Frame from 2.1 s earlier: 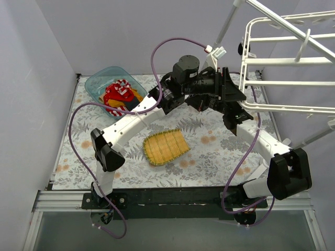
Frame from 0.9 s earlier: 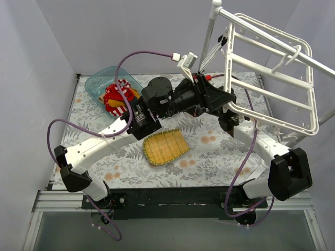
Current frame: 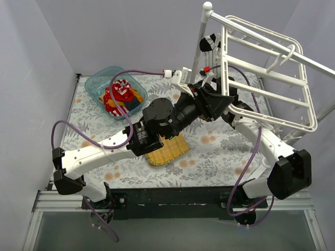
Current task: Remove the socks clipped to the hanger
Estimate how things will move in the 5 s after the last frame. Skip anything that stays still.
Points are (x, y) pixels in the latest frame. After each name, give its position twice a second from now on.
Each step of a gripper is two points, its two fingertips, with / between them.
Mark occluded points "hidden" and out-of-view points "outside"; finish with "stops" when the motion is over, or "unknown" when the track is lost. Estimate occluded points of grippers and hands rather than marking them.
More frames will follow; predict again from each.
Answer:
white clip hanger: (269, 74) (261, 66) (264, 66) (268, 69) (270, 73) (272, 76) stops
black sock with white stripes: hidden (222, 74) (222, 82) (218, 90) (213, 99) (208, 107) (208, 117) (207, 127) (210, 130) (210, 132) (188, 120)
white sock with black stripes: (209, 53) (199, 52) (203, 55) (204, 65) (203, 77) (202, 87) stops
robot's left gripper: (227, 96)/(233, 98) (222, 95)/(228, 96) (232, 99)/(239, 101) (242, 115)/(249, 121) (235, 118)/(248, 132) (214, 111)/(227, 123) (191, 107)/(203, 112) (181, 111)/(191, 113) (194, 132)/(205, 134) (203, 132)/(205, 132) (186, 118)/(187, 118)
robot's right gripper: (181, 102)/(181, 102) (180, 102)/(180, 102) (182, 107)/(182, 107) (185, 112)/(186, 112) (187, 116)/(187, 116) (191, 121)/(191, 121) (192, 125)/(192, 125) (192, 136)/(192, 136) (192, 143)/(192, 143) (191, 145)/(191, 145) (192, 143)/(197, 136)

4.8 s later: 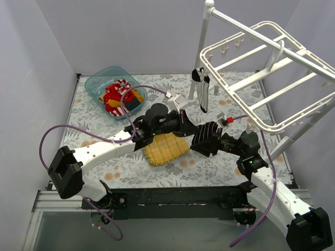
black sock with white stripes: (205, 133) (162, 99) (131, 87) (122, 94) stops
robot's left gripper: (198, 129)/(199, 129) (154, 96)/(155, 95) (122, 76)/(123, 75) (111, 94)/(111, 93) (104, 82)/(110, 75) (106, 71)/(113, 63) (134, 78)/(142, 73) (157, 86)/(165, 85) (181, 87)/(189, 89) (192, 83)/(201, 85) (193, 77)/(202, 79)
robot's right gripper: (191, 146)/(193, 140) (195, 136)/(204, 132) (198, 133)/(208, 131) (198, 134)/(208, 131) (202, 124)/(214, 121) (201, 112)/(215, 110) (193, 100)/(206, 95) (193, 98)/(196, 97) (190, 99)/(190, 99) (188, 98)/(189, 98) (186, 96)/(187, 95)

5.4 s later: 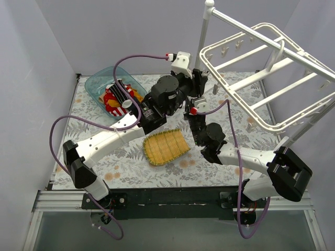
white sock with black stripes: (195, 90) (195, 90) (195, 91) (196, 92) (194, 102) (190, 116) (187, 134) (184, 155) (184, 157) (184, 159) (186, 152)
robot's left gripper: (196, 74)/(206, 76) (202, 72)/(213, 76) (201, 67)/(212, 70) (205, 68)/(210, 69) (198, 73)/(213, 78) (179, 88)/(197, 95) (167, 130)/(179, 135) (173, 149)/(178, 161) (175, 154)/(178, 168) (179, 158)/(180, 166) (180, 158)/(180, 160)
robot's right gripper: (186, 94)/(186, 94) (187, 93)/(187, 93) (185, 94)/(185, 94) (186, 95)/(186, 95) (190, 102)/(190, 102) (187, 112)/(187, 112) (182, 135)/(182, 135) (181, 158)/(181, 158) (181, 164)/(181, 164) (180, 165)/(180, 165) (180, 166)/(180, 161)

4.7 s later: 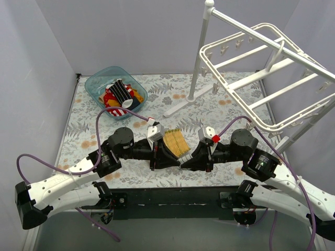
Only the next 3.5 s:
white sock with black stripes: (185, 159) (186, 145) (150, 100) (124, 90) (121, 103) (125, 95) stops
robot's left gripper: (180, 161)/(180, 163) (176, 144)/(177, 145) (145, 104)/(147, 104) (121, 92)/(122, 91) (120, 108)/(121, 107) (108, 99)/(121, 88) (140, 105)/(155, 99) (162, 134)/(178, 135)
robot's right gripper: (180, 165)/(180, 165) (181, 157)/(185, 146) (187, 147)/(197, 137) (187, 148)/(197, 139) (186, 150)/(196, 141) (185, 149)/(195, 141) (183, 149)/(193, 140) (185, 148)/(197, 140)

